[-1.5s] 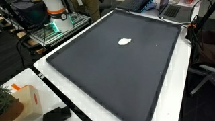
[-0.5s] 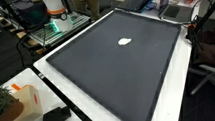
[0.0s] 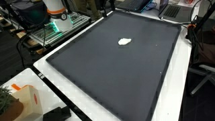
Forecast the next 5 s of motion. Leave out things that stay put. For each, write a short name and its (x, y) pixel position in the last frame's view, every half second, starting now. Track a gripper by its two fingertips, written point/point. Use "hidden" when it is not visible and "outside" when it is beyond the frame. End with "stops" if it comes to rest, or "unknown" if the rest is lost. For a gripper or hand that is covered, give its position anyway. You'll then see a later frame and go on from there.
gripper: (106, 17)/(114, 11) (104, 26)/(109, 19) (104, 26)/(106, 18) (104, 27)/(104, 18) (110, 23)/(107, 14) (111, 21)/(107, 13) (112, 23)/(107, 16) (114, 29)/(110, 21) (115, 30)/(112, 22) (119, 31)/(116, 24) (121, 36)/(118, 29)

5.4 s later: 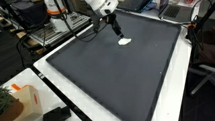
gripper: (123, 37)/(120, 30) (124, 34)/(122, 28) (123, 31)/(122, 26) (124, 29)/(126, 23) (122, 27)/(127, 21) (123, 29)/(129, 23) (125, 31)/(131, 25) (126, 31)/(132, 25) (120, 35)/(127, 29) (120, 35)/(127, 28) (122, 36)/(132, 29)

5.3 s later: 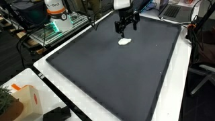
gripper: (123, 38)/(134, 31) (120, 41)/(131, 35) (117, 40)/(128, 34) (119, 42)/(131, 36) (118, 44)/(130, 38) (117, 45)/(130, 40) (120, 45)/(134, 40) (119, 46)/(134, 42) (116, 39)/(128, 33) (108, 26)/(117, 21) (99, 7)/(106, 3)

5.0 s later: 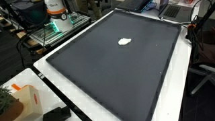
gripper: (99, 7)/(106, 3) (98, 3)/outside outside outside outside outside outside outside outside outside outside

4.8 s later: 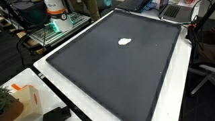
teal measuring scoop: (107, 1) (107, 6) (109, 12) (113, 18) (116, 25) (118, 27) (119, 31) (120, 35) (120, 36) (117, 32) (118, 29)
gripper: outside outside outside (116, 1)/outside (112, 13)/(116, 10) (114, 15)/(118, 12) (116, 21)/(119, 18) (119, 25)/(121, 22) (121, 26)/(123, 23) (118, 25)/(121, 22) (118, 19)/(119, 16)

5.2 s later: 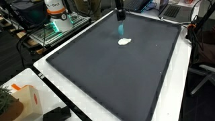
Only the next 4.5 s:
teal measuring scoop: (121, 28) (124, 33) (123, 35) (123, 38) (121, 32) (117, 23) (114, 17) hidden hidden hidden
gripper: (121, 17)/(122, 15) (125, 20)/(125, 18) (123, 25)/(124, 23) (123, 28)/(125, 25) (121, 27)/(125, 24) (112, 5)/(114, 3) (111, 3)/(113, 1) outside outside outside

